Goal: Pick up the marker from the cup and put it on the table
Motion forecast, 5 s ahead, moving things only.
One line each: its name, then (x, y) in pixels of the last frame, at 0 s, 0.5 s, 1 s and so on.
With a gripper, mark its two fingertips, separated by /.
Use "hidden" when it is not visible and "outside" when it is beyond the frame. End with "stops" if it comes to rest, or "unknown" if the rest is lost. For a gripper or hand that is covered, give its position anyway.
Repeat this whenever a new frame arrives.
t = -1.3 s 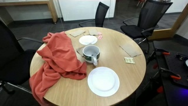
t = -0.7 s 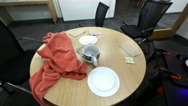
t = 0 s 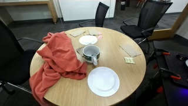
gripper: (126, 7)/(122, 10) (115, 18)/(107, 22) (105, 29)/(95, 33) (102, 34)/(92, 38) (103, 37)/(93, 41) (101, 43)/(94, 47) (98, 46)/(92, 50) (95, 50)/(89, 53) (96, 52)/(90, 56) (96, 53)/(93, 56) (95, 53)/(94, 54)

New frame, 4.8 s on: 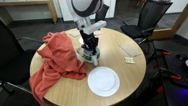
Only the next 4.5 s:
green-capped marker: (92, 56) (91, 49) (93, 41) (99, 34) (103, 35) (104, 39) (105, 44) (106, 50) stops
gripper: (95, 54)/(94, 55) (93, 49)/(92, 50) (95, 40)/(94, 40) (102, 33)/(100, 34) (105, 34)/(104, 35) (107, 39)/(106, 40) (108, 46)/(107, 47) (109, 45)/(105, 48) (109, 37)/(100, 41) (110, 32)/(101, 35)

